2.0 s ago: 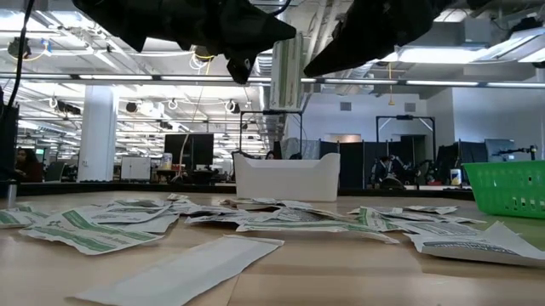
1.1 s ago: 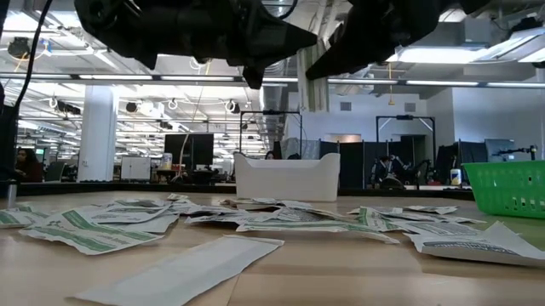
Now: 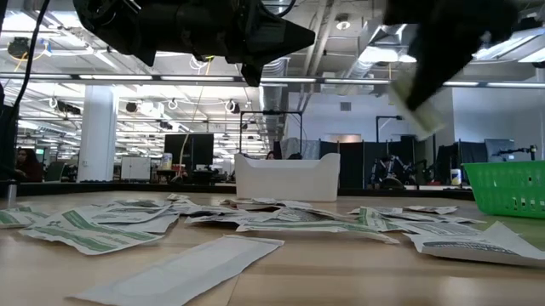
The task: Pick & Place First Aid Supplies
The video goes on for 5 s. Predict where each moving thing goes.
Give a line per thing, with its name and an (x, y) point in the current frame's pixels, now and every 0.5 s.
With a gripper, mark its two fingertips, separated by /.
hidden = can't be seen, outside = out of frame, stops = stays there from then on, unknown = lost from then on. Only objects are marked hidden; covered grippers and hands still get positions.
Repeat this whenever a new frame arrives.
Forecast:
green-striped bandage packet: (416, 106) (523, 124) hidden hidden hidden hidden hidden hidden hidden hidden hidden
robot's right gripper: (410, 108)/(410, 108) (535, 134)/(536, 134) (489, 138)/(489, 136) (344, 81)/(344, 82) (361, 121)/(359, 123) (359, 116)/(356, 122) (339, 157)/(333, 161) (375, 170)/(368, 177) (368, 182)/(360, 188) (367, 193)/(360, 197) (377, 209)/(370, 211)

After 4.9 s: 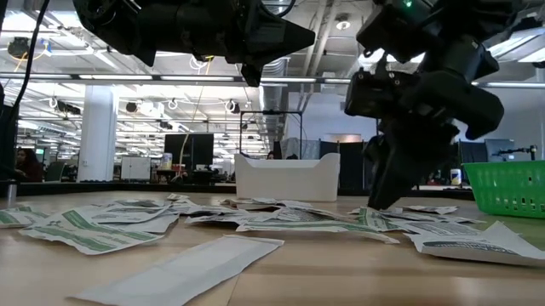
robot's left gripper: (315, 36)/(315, 35) (315, 36)/(315, 35) (315, 36)/(315, 35) (315, 36)/(315, 35) (315, 36)/(315, 35) (316, 35)/(316, 34) (315, 35)/(315, 35) (315, 35)/(315, 35) (315, 35)/(315, 35) (315, 35)/(315, 35) (313, 50)/(313, 49)
robot's right gripper: (383, 212)/(375, 214) (368, 202)/(361, 205) (367, 200)/(361, 204) (360, 190)/(354, 194) (343, 123)/(340, 130) (366, 203)/(359, 206) (381, 215)/(374, 216) (382, 194)/(377, 194) (366, 220)/(363, 220) (371, 206)/(371, 206) (369, 146)/(369, 146)

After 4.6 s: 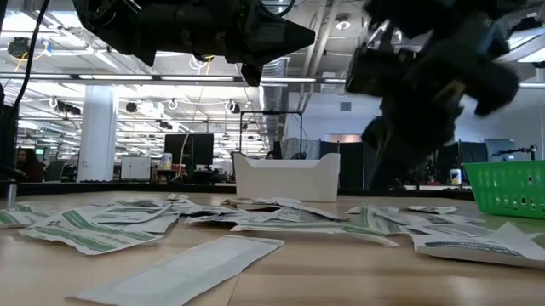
green-striped bandage packet: (380, 220) (380, 220) (381, 220) (381, 222) (369, 221) (416, 199) (479, 171) (528, 149) (522, 152) hidden hidden
robot's left gripper: (315, 35)/(315, 35) (312, 54)/(312, 53) (312, 53)/(312, 52) (312, 53)/(312, 52) (312, 53)/(312, 52) (312, 54)/(312, 53) (312, 54)/(312, 53) (312, 54)/(312, 53) (312, 54)/(312, 53) (312, 54)/(312, 53) (306, 74)/(306, 74)
robot's right gripper: (372, 186)/(371, 186) (360, 151)/(359, 151) (364, 198)/(359, 201) (367, 215)/(362, 217) (367, 226)/(366, 226) (363, 158)/(363, 158) (463, 134)/(463, 134) (532, 137)/(532, 137) (515, 137)/(516, 136) (457, 96)/(456, 98) (405, 81)/(404, 84)

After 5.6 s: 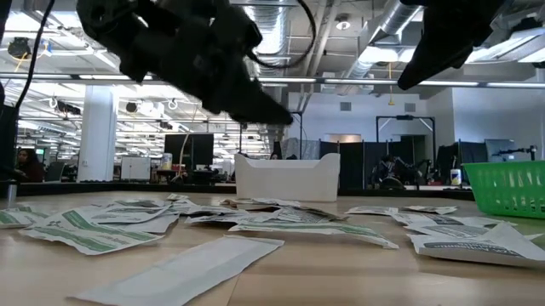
green-striped bandage packet: (312, 212) (313, 209) (319, 191) (326, 173) (311, 91) (312, 145) (343, 175) (380, 193) (416, 210) (417, 210) (414, 199)
robot's left gripper: (293, 117)/(289, 112) (310, 194)/(302, 195) (311, 204)/(308, 205) (319, 157)/(319, 157) (305, 60)/(304, 60) (302, 69)/(302, 69) (302, 71)/(302, 70) (305, 99)/(303, 94) stops
robot's right gripper: (401, 84)/(401, 87) (401, 84)/(401, 87) (401, 85)/(401, 87) (388, 102)/(387, 102) (347, 86)/(346, 86) (337, 80)/(337, 81) (344, 86)/(342, 87) (391, 161)/(384, 161) (409, 208)/(402, 203) (414, 215)/(410, 214) (417, 225)/(417, 224)

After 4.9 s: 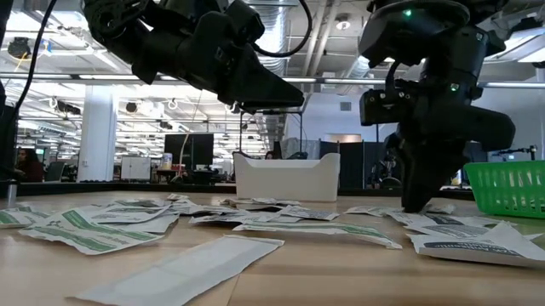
green-striped bandage packet: (417, 210) (400, 156) hidden hidden hidden hidden hidden hidden hidden hidden hidden
white antiseptic wipe packet: (433, 220) (427, 205) (425, 222) stops
robot's left gripper: (304, 98)/(302, 94) (304, 100)/(302, 95) (303, 99)/(301, 94) (304, 99)/(302, 94) (304, 98)/(302, 94) (304, 97)/(302, 93) (304, 95)/(302, 90) (284, 137)/(287, 136) (255, 174)/(260, 174) (254, 174)/(262, 172) (257, 197)/(265, 197)
robot's right gripper: (417, 225)/(415, 223) (412, 149)/(412, 149) outside outside (526, 179)/(530, 176) (522, 163)/(522, 164) (375, 100)/(376, 102) (354, 161)/(352, 157) (312, 156)/(316, 156) (301, 147)/(303, 150) (301, 159)/(301, 160)

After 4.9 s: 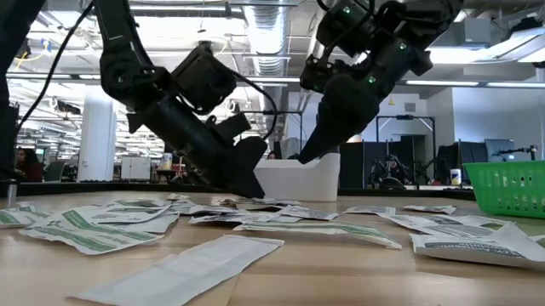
white antiseptic wipe packet: (251, 204) (255, 204) (279, 174) (291, 152) (330, 144) (393, 144) (467, 145) (511, 146) hidden hidden hidden
robot's left gripper: (257, 195)/(265, 195) (262, 199)/(263, 199) (280, 137)/(280, 137) (285, 125)/(285, 125) (286, 119)/(287, 119) (282, 124)/(285, 123) (279, 130)/(283, 129) (279, 129)/(283, 128) (283, 131)/(286, 129) (266, 160)/(269, 159) (229, 193)/(235, 192)
robot's right gripper: (300, 159)/(301, 161) (304, 161)/(303, 163) (299, 157)/(299, 159) (286, 137)/(285, 142) (315, 156)/(315, 156) (464, 143)/(464, 143) (526, 157)/(526, 157) outside outside (369, 70)/(370, 73) (362, 119)/(359, 121)

